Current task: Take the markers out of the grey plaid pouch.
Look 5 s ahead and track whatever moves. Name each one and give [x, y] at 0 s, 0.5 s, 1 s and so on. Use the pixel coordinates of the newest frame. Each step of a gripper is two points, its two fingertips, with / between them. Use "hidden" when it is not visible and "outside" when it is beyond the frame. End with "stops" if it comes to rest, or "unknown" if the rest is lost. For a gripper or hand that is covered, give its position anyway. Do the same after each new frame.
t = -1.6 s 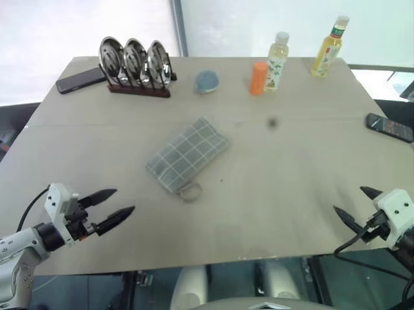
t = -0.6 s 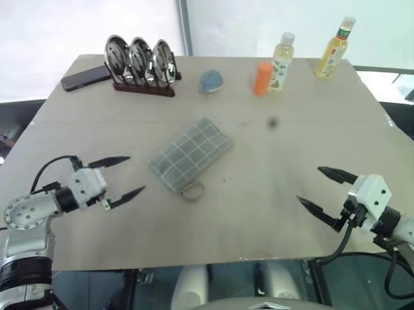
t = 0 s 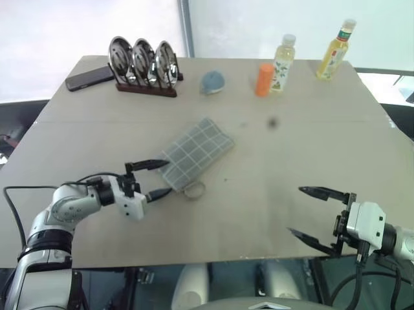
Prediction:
grey plaid pouch: [193, 155] [193, 153] [193, 151] [192, 151] [188, 160] [184, 171] [184, 172] [201, 166] [238, 163] [245, 159] [252, 155]
left gripper: [170, 161]/[173, 189] [176, 164]/[175, 182] [182, 166]/[177, 174] [182, 166]/[177, 174] [177, 177]/[172, 186] [172, 192]/[167, 200] [172, 193]/[167, 201] [182, 179]/[179, 187] [201, 161]/[204, 167] [215, 158]/[217, 162] [230, 155]/[231, 158]
right gripper: [298, 188]/[287, 227] [291, 183]/[279, 225] [283, 179]/[272, 222] [281, 176]/[270, 219] [281, 179]/[270, 225] [282, 184]/[270, 233] [281, 183]/[269, 232] [290, 173]/[275, 218] [306, 160]/[286, 191] [282, 157]/[271, 175] [258, 154]/[255, 159]

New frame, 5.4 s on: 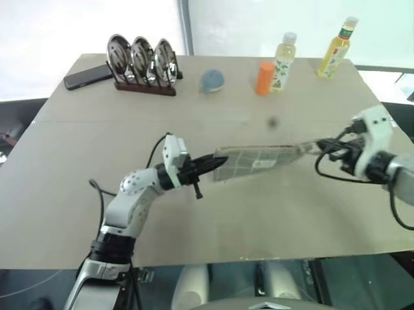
grey plaid pouch: [255, 161] [255, 164] [257, 168] [260, 170] [261, 172] [260, 175] [258, 183] [256, 182] [253, 182] [251, 177] [233, 136]
black marker with red cap: hidden hidden hidden hidden hidden hidden hidden hidden hidden [260, 187] [281, 170]
left gripper: [227, 156]/[228, 158] [226, 161]/[227, 163] [229, 163]/[230, 165] [232, 164]/[233, 166] [233, 165]/[235, 168] [232, 169]/[234, 171] [231, 179]/[232, 182] [231, 182]/[232, 185] [232, 185]/[233, 188] [232, 176]/[233, 179] [213, 156]/[215, 160]
right gripper: [317, 141]/[316, 143] [330, 154]/[321, 160] [315, 152]/[309, 157] [292, 158]/[287, 162] [274, 164]/[270, 167] [267, 169]/[264, 172] [256, 176]/[255, 180] [251, 178]/[250, 183] [245, 180]/[245, 186] [257, 180]/[256, 185] [293, 172]/[288, 184]

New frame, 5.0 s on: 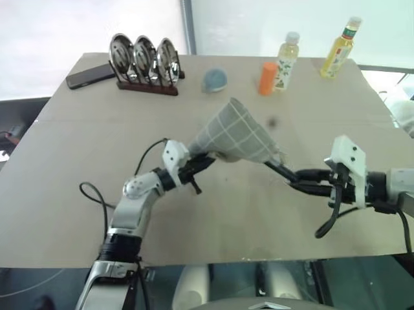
grey plaid pouch: [233, 136] [223, 131] [235, 147] [248, 170] [247, 176] [249, 177] [247, 191] [241, 188] [236, 177] [237, 170] [230, 160]
black marker with red cap: [281, 170] [308, 154] [299, 159] [292, 163] [301, 156] hidden [299, 156] [298, 156] [298, 156] [301, 156] [301, 156]
green highlighter: hidden hidden hidden hidden hidden hidden hidden hidden hidden [255, 169] [290, 151]
left gripper: [213, 156]/[215, 160] [213, 152]/[215, 154] [216, 157]/[218, 159] [219, 176]/[221, 178] [219, 182]/[220, 184] [225, 185]/[226, 187] [220, 185]/[220, 188] [217, 190]/[217, 193] [217, 186]/[218, 190] [209, 172]/[210, 174] [201, 167]/[203, 170]
right gripper: [293, 172]/[288, 184] [312, 154]/[307, 160] [321, 141]/[307, 154] [322, 137]/[299, 158] [273, 159]/[270, 166] [255, 168]/[253, 172] [246, 185]/[245, 192] [236, 182]/[236, 189] [229, 173]/[229, 180] [252, 162]/[250, 171] [290, 143]/[286, 151]

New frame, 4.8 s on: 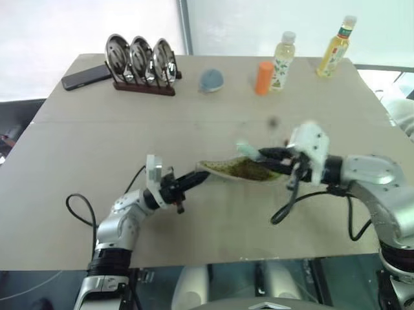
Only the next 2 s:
grey plaid pouch: [241, 170] [215, 146] [171, 146] [145, 149] [135, 153]
green highlighter: [259, 158] [337, 140] hidden [328, 155] [325, 154]
left gripper: [209, 172]/[210, 174] [190, 161]/[191, 163] [150, 165]/[153, 168] [132, 164]/[143, 180] [151, 186]/[166, 208]
right gripper: [258, 150]/[256, 161] [337, 132]/[331, 137] [314, 141]/[302, 159] [292, 157]/[278, 181] [313, 188]/[294, 211]

